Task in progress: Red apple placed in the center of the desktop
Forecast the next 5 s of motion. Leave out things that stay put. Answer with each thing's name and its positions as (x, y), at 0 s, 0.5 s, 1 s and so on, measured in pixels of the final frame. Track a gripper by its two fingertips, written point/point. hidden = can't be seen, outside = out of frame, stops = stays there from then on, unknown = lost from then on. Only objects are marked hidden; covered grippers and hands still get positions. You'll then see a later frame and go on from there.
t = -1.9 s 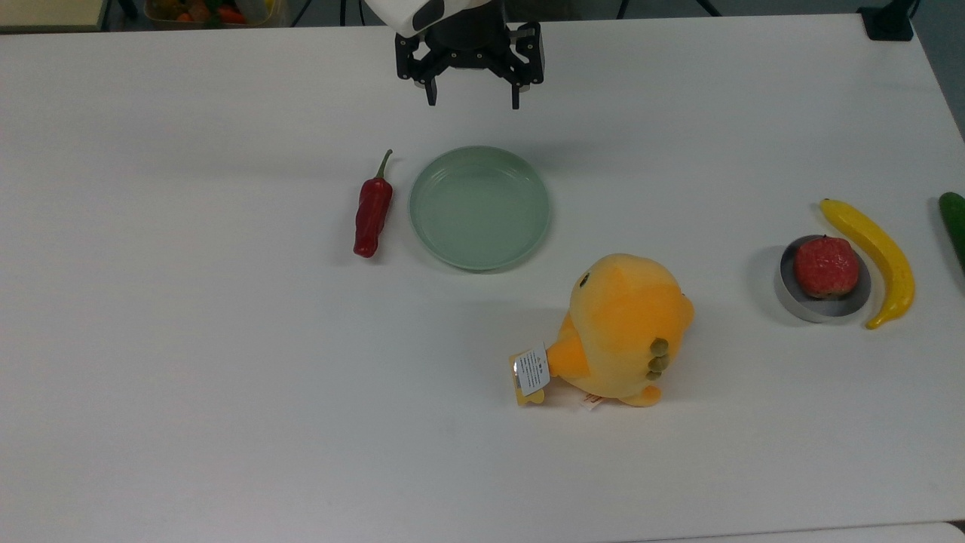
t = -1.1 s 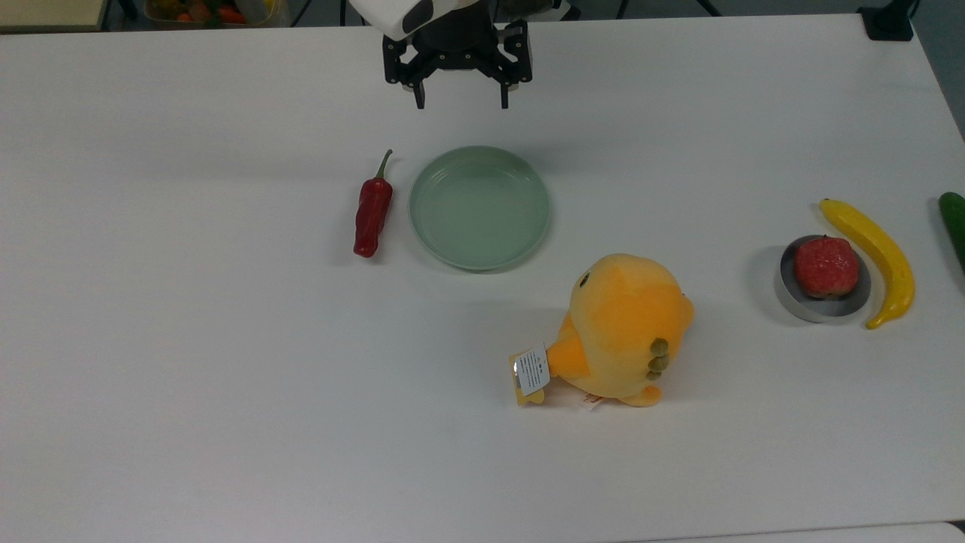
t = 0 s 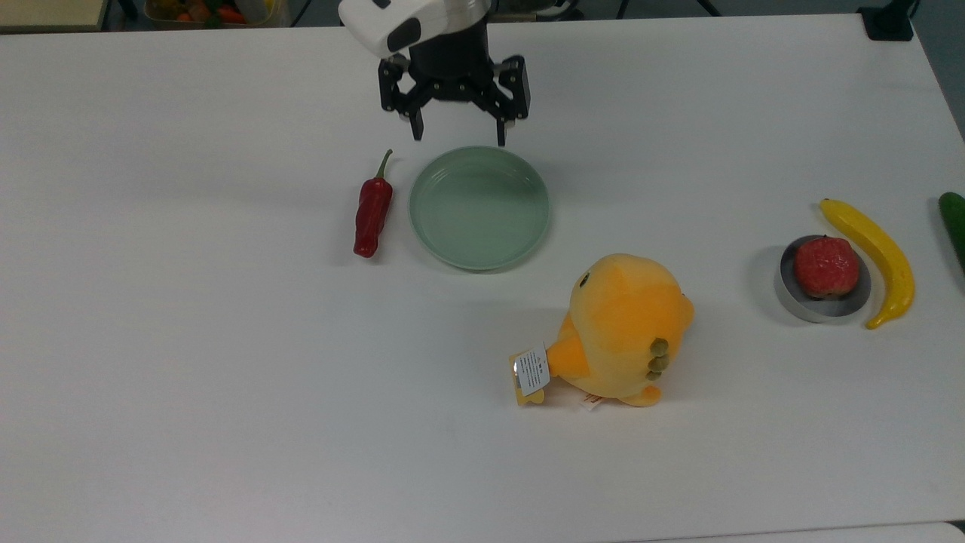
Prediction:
red apple: (826, 267) (826, 267) (826, 267) (826, 267) (826, 267) (826, 267) (822, 270) (825, 270) (842, 260) (844, 207) (766, 158)
gripper: (422, 137)/(499, 142) (522, 178)/(603, 176) (689, 200)/(770, 186) (771, 227)/(843, 215) (784, 260)/(853, 249) (796, 263)/(862, 249) (799, 276)/(849, 265) (802, 277)/(849, 266) (820, 273)/(875, 262) (818, 218)/(886, 207) (749, 149)/(824, 141)

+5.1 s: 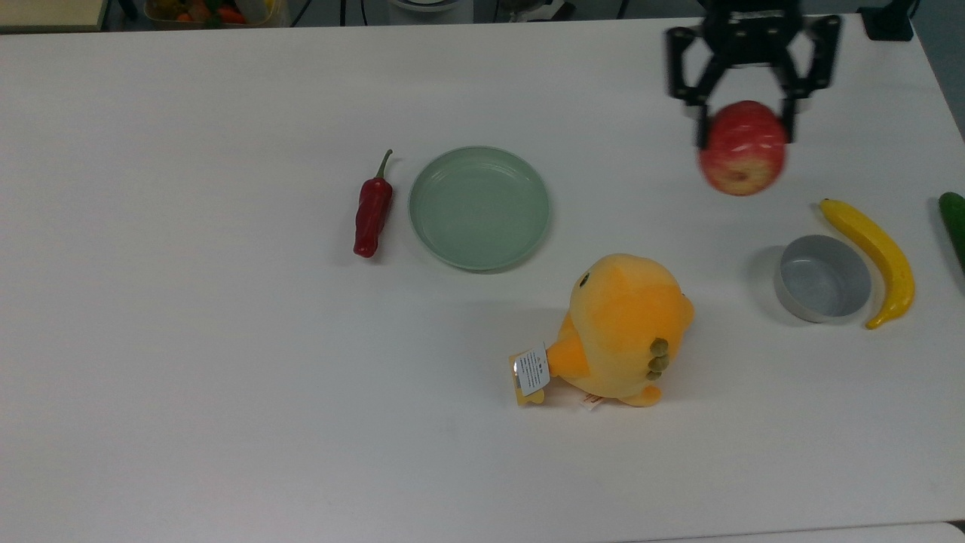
red apple: (743, 148) (561, 128) (383, 121) (312, 140) (306, 183) (299, 208) (299, 221) (299, 222) (311, 211) (303, 211) (290, 220)
gripper: (714, 145)/(790, 139) (523, 123)/(593, 127) (348, 117)/(414, 124) (276, 137)/(334, 144) (279, 182)/(329, 191) (271, 210)/(321, 219) (272, 221)/(321, 231) (272, 221)/(321, 231) (263, 217)/(328, 230) (263, 217)/(327, 230) (255, 218)/(321, 233)

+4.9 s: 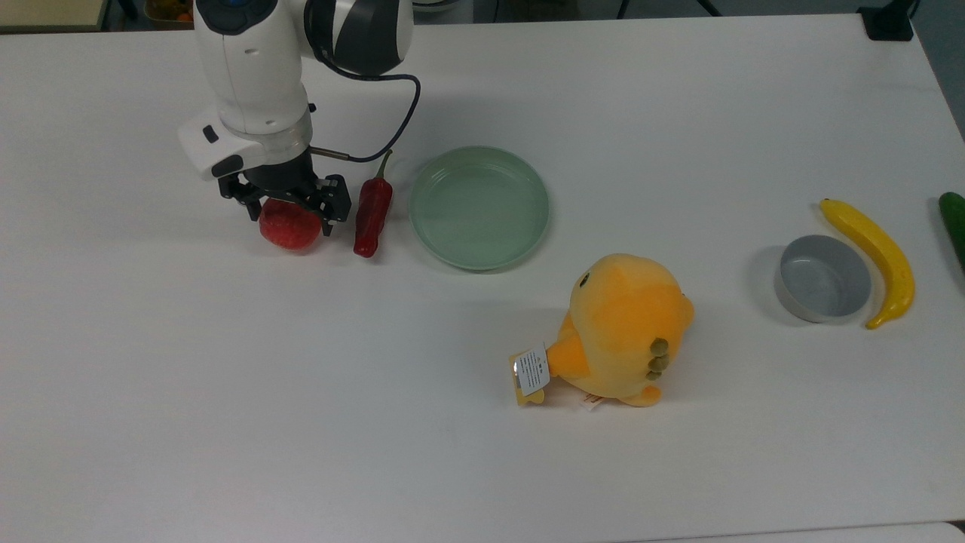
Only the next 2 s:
red apple: (289, 220) (292, 219) (312, 202) (299, 211) (299, 211)
gripper: (259, 218)/(325, 232) (255, 195)/(324, 212) (300, 102)/(377, 112) (424, 65)/(506, 69) (456, 70)/(535, 72)

